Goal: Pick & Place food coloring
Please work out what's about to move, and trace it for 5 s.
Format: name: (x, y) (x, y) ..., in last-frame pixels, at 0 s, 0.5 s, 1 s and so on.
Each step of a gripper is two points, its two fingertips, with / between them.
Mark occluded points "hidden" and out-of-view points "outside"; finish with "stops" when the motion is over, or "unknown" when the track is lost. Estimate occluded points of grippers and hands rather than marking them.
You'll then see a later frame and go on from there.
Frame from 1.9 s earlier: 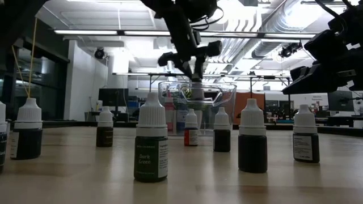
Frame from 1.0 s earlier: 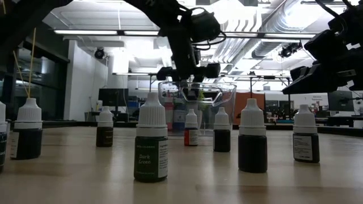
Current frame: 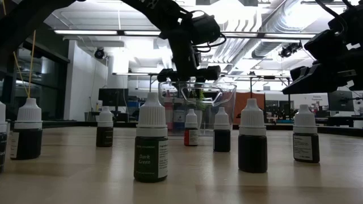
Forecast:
left gripper: (185, 103)/(200, 102) (197, 74)/(208, 73) (191, 45)/(201, 44) (150, 39)/(158, 37) (102, 28)/(107, 29) outside outside outside outside outside outside

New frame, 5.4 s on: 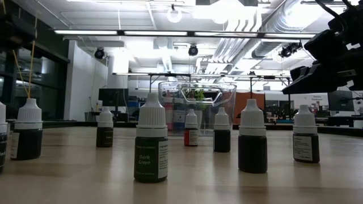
tall black food coloring bottle: hidden hidden hidden hidden (100, 20) (164, 39) (205, 57) (205, 87) (204, 95) (203, 103) (202, 111)
left gripper: outside outside outside outside outside (157, 26)/(162, 24) (198, 47)/(204, 45) (202, 74)/(207, 72) (202, 82)/(206, 80) (201, 89)/(205, 88) (200, 97)/(205, 96)

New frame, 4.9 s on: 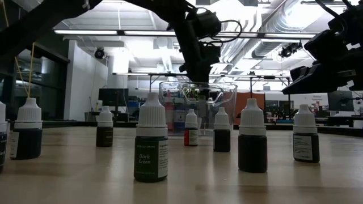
left gripper: (200, 96)/(205, 95) (200, 101)/(205, 100) (201, 99)/(207, 98) (200, 83)/(205, 83) (193, 58)/(197, 58) (175, 21)/(179, 20) outside (76, 15)/(102, 35) (77, 76)/(98, 86) (85, 107)/(106, 109) (92, 112)/(113, 114)

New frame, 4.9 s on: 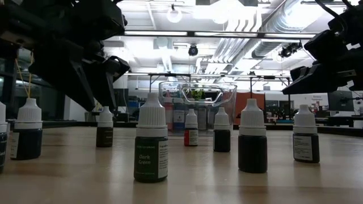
small brown bottle with white cap: (105, 127) (105, 127) (105, 127) (105, 127) (107, 123) (117, 98) (138, 54) (162, 47) (180, 74) (198, 101) (203, 115)
left gripper: (91, 111)/(112, 113) (97, 118)/(118, 118) (95, 122)/(116, 121) (97, 123)/(114, 121) (102, 118)/(114, 117) (113, 92)/(121, 91) (135, 49)/(141, 47) (160, 43)/(165, 41) (177, 69)/(182, 68) (194, 96)/(200, 94) (199, 110)/(205, 109)

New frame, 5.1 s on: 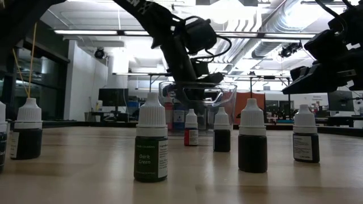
left gripper: (200, 112)/(206, 111) (200, 118)/(206, 117) (197, 120)/(210, 118) (201, 101)/(213, 99) (205, 53)/(214, 48) outside outside outside (8, 40)/(56, 49) (12, 52)/(56, 61) (3, 84)/(58, 88)

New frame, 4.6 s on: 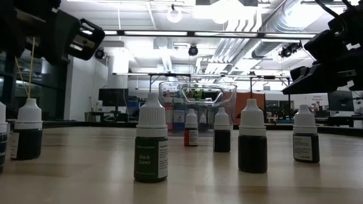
small dark teal bottle with white cap: (28, 130) (28, 130) (28, 130) (28, 130) (28, 130) (28, 130) (32, 130) (49, 119) (100, 65) (150, 33) (173, 45)
left gripper: (14, 57)/(56, 65) (0, 91)/(58, 94) (0, 104)/(63, 108) (4, 106)/(58, 108) (10, 110)/(49, 111) (10, 119)/(49, 120) (17, 120)/(51, 121) (36, 110)/(63, 109) (92, 56)/(107, 54) (144, 29)/(153, 25) (169, 41)/(176, 38)

